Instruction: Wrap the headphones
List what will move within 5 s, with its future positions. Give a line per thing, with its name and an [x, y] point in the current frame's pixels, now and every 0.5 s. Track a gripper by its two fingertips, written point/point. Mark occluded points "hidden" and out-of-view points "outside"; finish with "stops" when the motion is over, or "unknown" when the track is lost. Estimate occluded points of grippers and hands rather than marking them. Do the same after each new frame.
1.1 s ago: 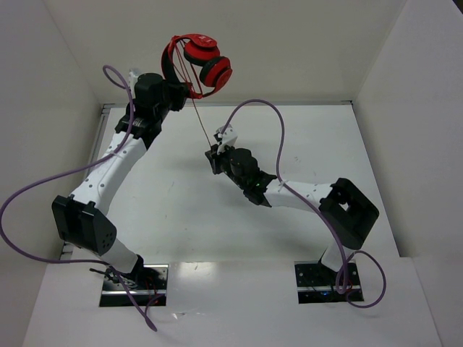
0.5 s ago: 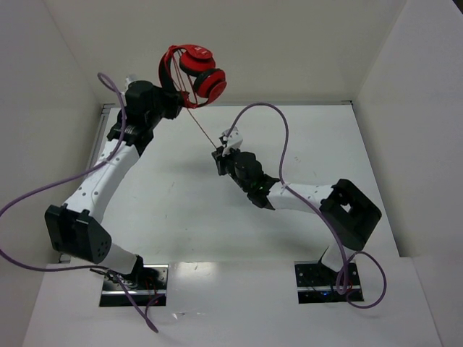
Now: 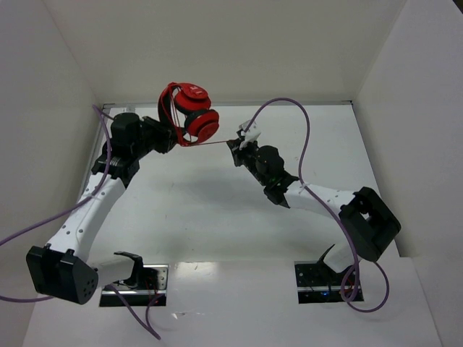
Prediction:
red and black headphones with cable: [190, 114] [183, 128] [191, 139] [199, 147] [207, 153] [209, 153] [209, 160] [209, 163] [208, 163] [206, 162] [204, 161]
robot's left gripper: [186, 130]/[186, 129] [176, 146]/[177, 145] [184, 147]/[185, 146] [180, 159]/[181, 158] [181, 160]/[183, 160] [182, 158]/[184, 158] [184, 168]/[185, 168] [184, 166]/[185, 166] [182, 164]/[183, 164] [174, 161]/[184, 161] [171, 146]/[193, 145]
robot's right gripper: [229, 141]/[229, 140] [233, 149]/[234, 148] [236, 150]/[236, 150] [227, 152]/[228, 151] [229, 151]/[229, 151] [233, 163]/[234, 163] [233, 172]/[233, 172] [233, 179]/[233, 179] [234, 179]/[239, 177] [231, 183]/[250, 175] [254, 178]/[277, 174]

